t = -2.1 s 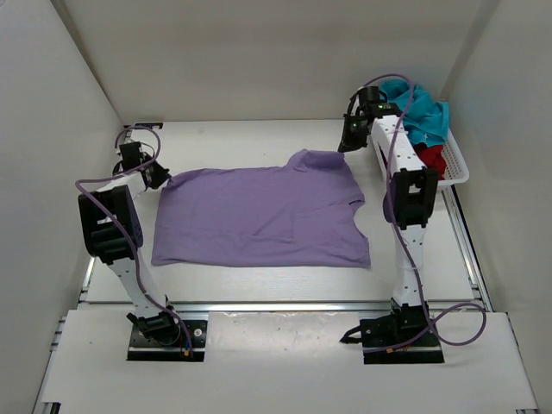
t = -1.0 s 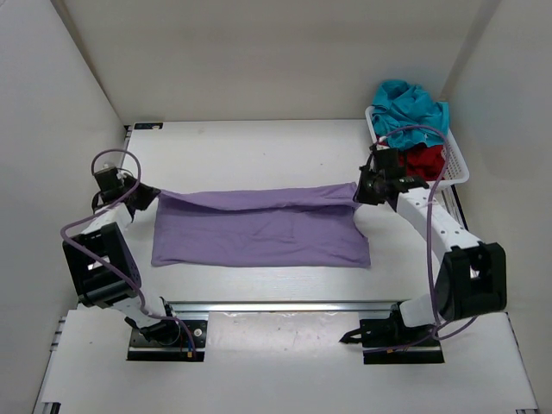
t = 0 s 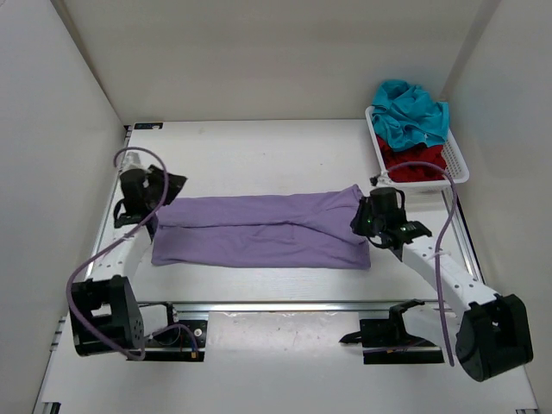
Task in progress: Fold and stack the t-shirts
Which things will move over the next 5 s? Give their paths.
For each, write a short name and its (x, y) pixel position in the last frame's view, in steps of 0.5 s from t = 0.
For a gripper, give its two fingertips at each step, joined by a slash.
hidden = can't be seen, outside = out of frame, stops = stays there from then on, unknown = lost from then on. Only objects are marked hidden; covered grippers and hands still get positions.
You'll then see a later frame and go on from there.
robot's left gripper: (181, 183)/(185, 177) (249, 228)/(255, 226) (253, 232)/(258, 230) (254, 229)/(259, 227) (249, 221)/(254, 219) (247, 225)/(252, 222) (259, 207)/(263, 204) (247, 206)/(250, 202) (239, 207)/(243, 203) (247, 205)/(250, 201) (236, 208)/(238, 204)
robot's right gripper: (352, 223)/(352, 223) (315, 203)/(320, 203) (315, 214)/(315, 214) (305, 237)/(306, 237) (317, 227)/(318, 227) (344, 251)/(344, 252) (357, 203)/(361, 205) (359, 202)/(359, 202) (365, 210)/(366, 210) (359, 189)/(360, 189) (366, 196)/(366, 196)

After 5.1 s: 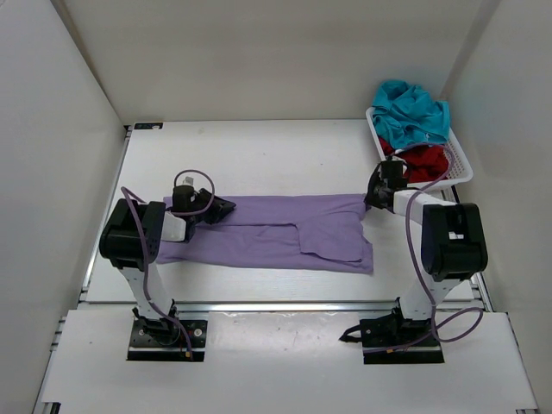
purple t-shirt: (266, 232) (266, 232) (265, 213) (263, 185) (265, 185) (265, 185) (265, 185) (265, 185) (277, 196) (286, 205) (285, 206)
robot's left gripper: (232, 208)/(235, 204) (253, 200)/(257, 196) (258, 223)/(262, 221) (236, 231)/(242, 228) (223, 233)/(230, 230) (223, 231)/(230, 228) (227, 234)/(234, 231) (227, 232)/(234, 229) (232, 245)/(242, 243) (245, 185)/(259, 180) (270, 159)/(275, 157)
robot's right gripper: (367, 198)/(368, 199) (336, 202)/(336, 202) (313, 177)/(313, 177) (295, 122)/(299, 122) (268, 241)/(274, 240) (253, 229)/(254, 229) (268, 226)/(274, 227) (262, 226)/(262, 226) (328, 235)/(333, 237) (325, 249)/(329, 251) (319, 252)/(324, 253)

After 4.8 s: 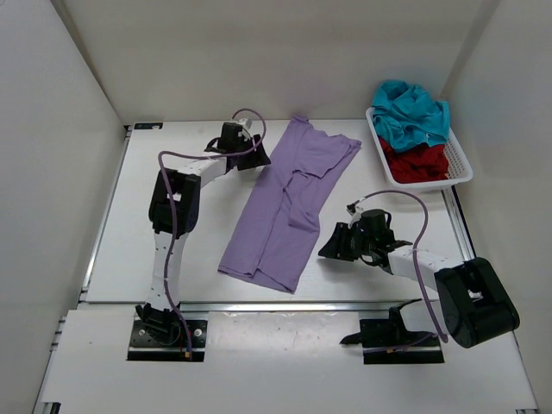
purple t-shirt: (286, 205) (284, 207) (270, 213) (269, 213) (269, 213) (270, 213) (271, 212) (273, 194) (275, 182) stops
robot's left gripper: (256, 165)/(271, 161) (269, 163)/(269, 163) (224, 175)/(235, 165) (220, 251)/(226, 248) (215, 270)/(228, 267) (220, 284)/(232, 279) (226, 289)/(226, 289) (236, 222)/(236, 222) (244, 175)/(244, 175) (242, 173)/(246, 168) (246, 198)/(250, 194)
robot's right gripper: (320, 253)/(324, 254) (321, 250)/(326, 251) (316, 248)/(321, 248) (302, 258)/(308, 258) (298, 287)/(304, 286) (290, 294)/(295, 293) (296, 297)/(296, 297) (308, 233)/(308, 233) (315, 187)/(315, 187) (309, 176)/(310, 176) (308, 194)/(308, 194)

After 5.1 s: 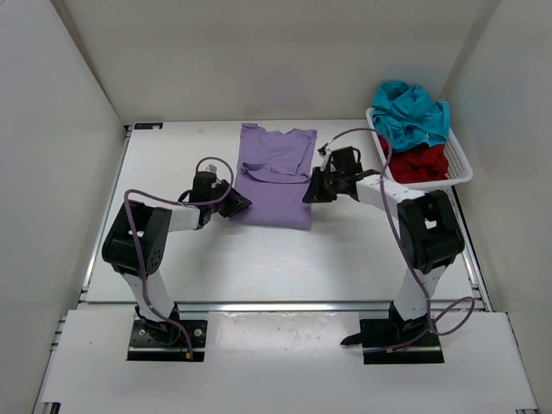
purple t-shirt: (274, 179) (275, 197) (278, 203) (278, 203) (277, 203) (279, 209) (279, 200) (280, 187) (279, 191) (275, 196) (272, 199)
robot's left gripper: (246, 205)/(250, 201) (249, 234)/(253, 231) (232, 236)/(244, 231) (232, 250)/(243, 246) (240, 254)/(240, 254) (231, 263)/(232, 263) (240, 181)/(240, 181) (242, 168)/(248, 163) (255, 180)/(261, 176) (246, 222)/(250, 218) (251, 201)/(251, 201)
robot's right gripper: (304, 200)/(304, 200) (312, 234)/(312, 234) (318, 244)/(324, 243) (315, 252)/(319, 253) (316, 253)/(316, 253) (316, 278)/(316, 278) (319, 184)/(319, 184) (316, 158)/(320, 159) (308, 192)/(309, 192) (311, 216)/(311, 216) (313, 212)/(313, 212)

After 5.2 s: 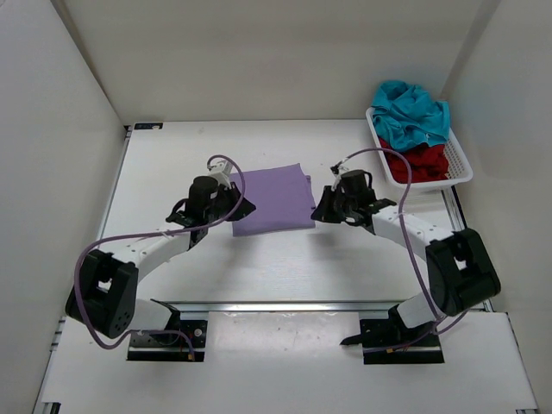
purple t-shirt: (272, 200) (273, 199) (262, 191) (217, 175) (173, 168) (176, 163) (176, 163) (150, 155) (141, 150) stops
robot's left gripper: (252, 205)/(252, 205) (220, 219)/(234, 212) (244, 195)/(244, 195) (158, 177)/(158, 177) (152, 191)/(152, 189) (169, 169)/(169, 169) (208, 183)/(208, 183) (184, 158)/(184, 158) (178, 148)/(179, 145) (231, 134)/(232, 132) (294, 238)/(297, 238)
robot's right gripper: (313, 216)/(313, 216) (314, 225)/(322, 225) (311, 233)/(318, 233) (308, 232)/(314, 233) (301, 238)/(306, 238) (297, 241)/(300, 241) (302, 235)/(305, 235) (301, 235)/(304, 235) (297, 227)/(303, 227) (335, 155)/(335, 155) (400, 121)/(407, 123)

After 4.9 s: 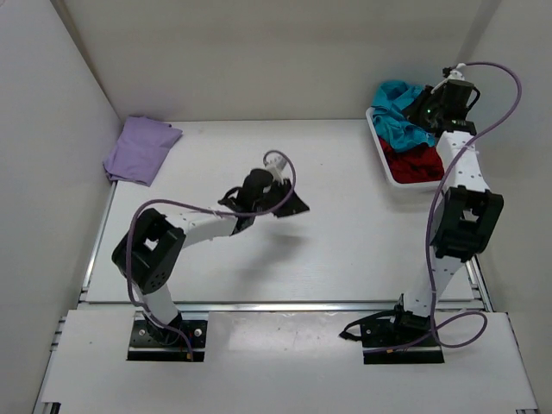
teal t-shirt: (410, 116) (409, 116) (406, 111) (342, 133) (272, 241) (282, 252) (289, 221) (292, 221) (311, 220) (304, 202) (304, 202)
robot's left gripper: (305, 207)/(307, 207) (288, 254)/(291, 255) (285, 249)/(289, 249) (254, 232)/(258, 230) (218, 227)/(223, 222) (231, 232)/(238, 230) (267, 242)/(277, 244) (255, 259)/(260, 259) (246, 197)/(249, 195) (235, 175)/(241, 172) (229, 234)/(238, 228)
robot's right gripper: (402, 111)/(403, 111) (387, 128)/(397, 131) (392, 108)/(392, 108) (344, 44)/(344, 44) (329, 147)/(329, 147) (323, 124)/(323, 124) (331, 188)/(336, 189) (320, 241)/(320, 241) (280, 270)/(285, 268) (314, 241)/(318, 240) (316, 246)/(320, 245)

